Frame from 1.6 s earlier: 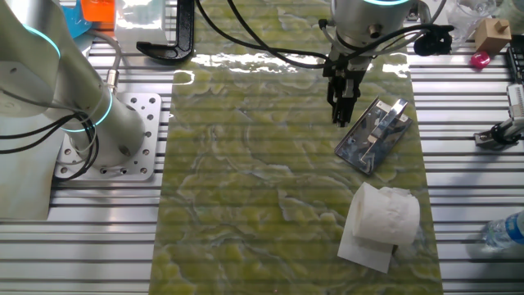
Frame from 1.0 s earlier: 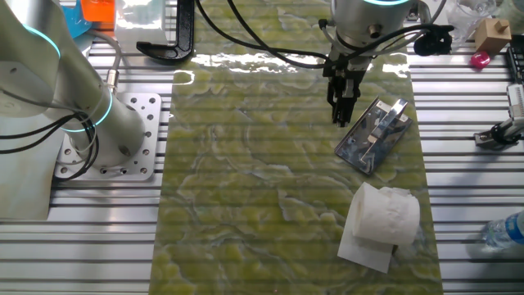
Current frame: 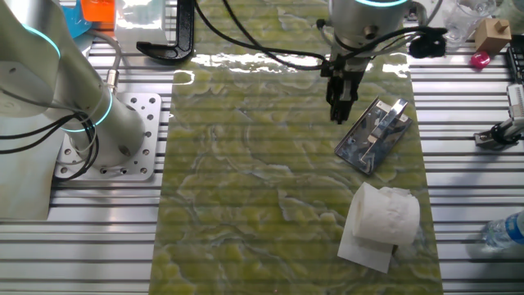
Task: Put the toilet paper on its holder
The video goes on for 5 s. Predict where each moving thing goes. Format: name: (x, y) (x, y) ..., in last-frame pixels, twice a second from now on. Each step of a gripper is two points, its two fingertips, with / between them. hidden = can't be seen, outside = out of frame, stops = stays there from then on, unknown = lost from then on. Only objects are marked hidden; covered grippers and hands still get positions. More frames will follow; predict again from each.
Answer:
gripper: (334, 81)/(335, 120) (335, 94)/(332, 112) (334, 103)/(334, 104) stops

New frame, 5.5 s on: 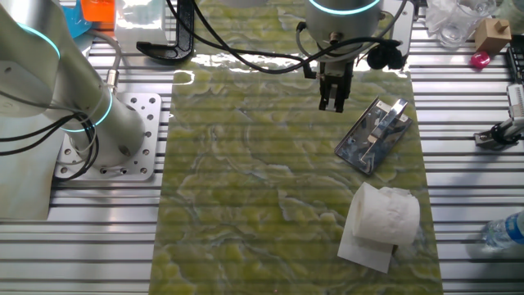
gripper: (335, 106)/(335, 106) (335, 106)/(335, 106) (335, 106)/(335, 106) (335, 107)/(335, 107) (335, 107)/(335, 107) (335, 107)/(335, 107) (335, 107)/(335, 107) (334, 108)/(334, 108) (331, 110)/(331, 110) (329, 112)/(329, 112) (330, 118)/(330, 118)

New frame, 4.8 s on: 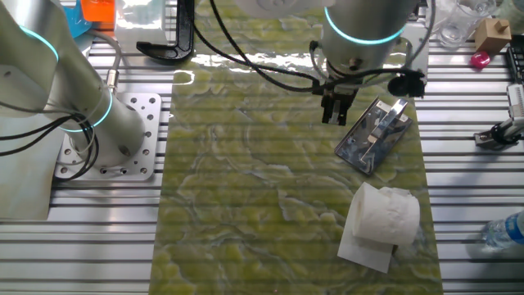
gripper: (330, 115)/(330, 115) (327, 129)/(327, 129) (330, 140)/(330, 140) (340, 153)/(340, 153) (349, 164)/(349, 164) (354, 169)/(354, 169) (351, 175)/(351, 175) stops

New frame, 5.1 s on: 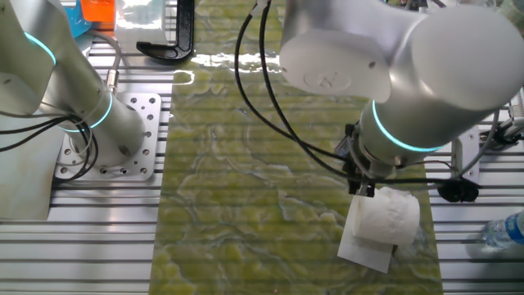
gripper: (350, 175)/(350, 175) (348, 175)/(348, 175) (349, 175)/(349, 175) (352, 174)/(352, 174) (353, 174)/(353, 174) (352, 175)/(352, 175) (347, 174)/(355, 178) (346, 170)/(356, 181) (342, 164)/(361, 186) (338, 159)/(364, 189) (339, 160)/(363, 190)

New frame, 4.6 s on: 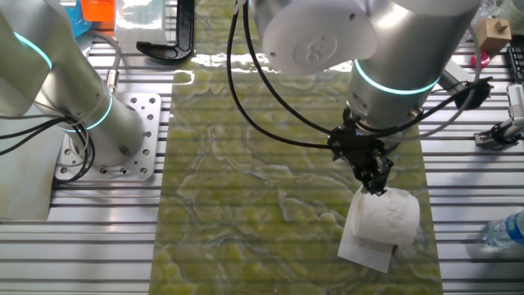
gripper: (338, 159)/(364, 189) (339, 160)/(363, 190) (348, 162)/(360, 188) (354, 160)/(357, 187) (357, 154)/(356, 191) (359, 153)/(355, 191) (359, 156)/(353, 193) (374, 171)/(368, 209) (385, 182)/(378, 229) (394, 184)/(388, 231) (396, 185)/(390, 232)

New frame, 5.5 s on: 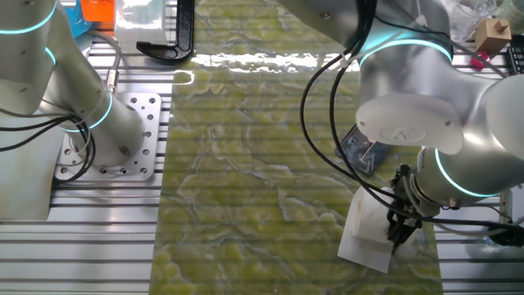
white toilet paper roll: (385, 216) (384, 218) (383, 220) (382, 223) (383, 223) (383, 223) (384, 223) (383, 218) (383, 213) (377, 208) (369, 201)
gripper: (395, 187)/(389, 232) (392, 188)/(386, 233) (389, 193)/(385, 238) (387, 201)/(384, 238) (385, 205)/(386, 240) (389, 205)/(390, 240) (389, 201)/(396, 237) (385, 199)/(404, 233) (383, 190)/(410, 219) (382, 176)/(411, 200) (372, 168)/(402, 188)

